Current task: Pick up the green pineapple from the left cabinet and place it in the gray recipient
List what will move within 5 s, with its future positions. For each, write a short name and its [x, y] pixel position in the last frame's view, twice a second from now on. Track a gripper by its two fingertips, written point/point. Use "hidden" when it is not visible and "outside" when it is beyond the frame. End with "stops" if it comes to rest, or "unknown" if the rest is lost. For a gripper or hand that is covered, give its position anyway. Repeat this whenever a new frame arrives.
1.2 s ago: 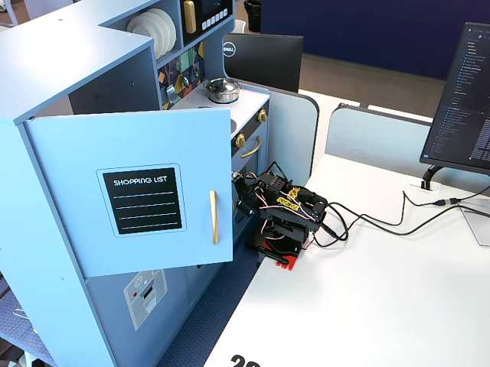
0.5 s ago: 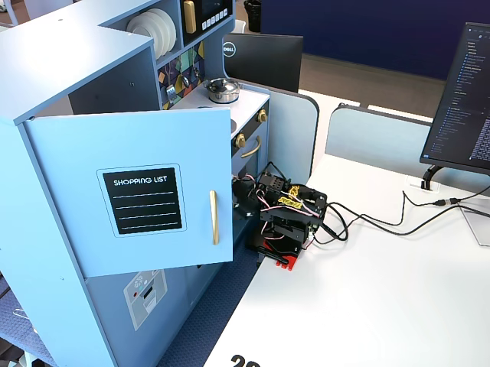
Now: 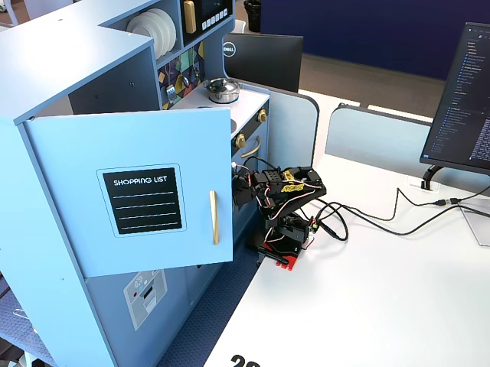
black robot gripper: [211, 219]/[207, 210] [195, 211]/[198, 191] [176, 208]/[181, 188] [169, 203]/[174, 188] [185, 200]/[189, 186] [201, 197]/[204, 184] [200, 159]/[205, 147] [194, 120]/[199, 108] [202, 138]/[203, 125] [210, 156]/[207, 141] [218, 174]/[211, 158]

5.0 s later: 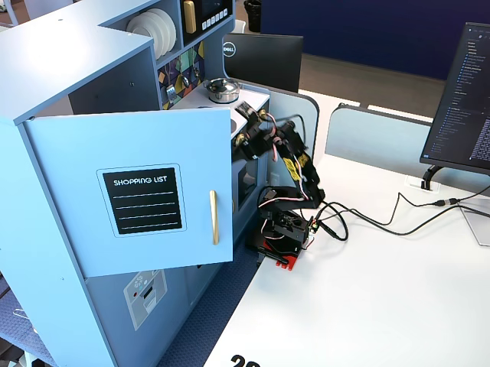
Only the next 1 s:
black robot gripper: [218, 174]/[211, 158] [224, 209]/[221, 205] [233, 224]/[231, 221]

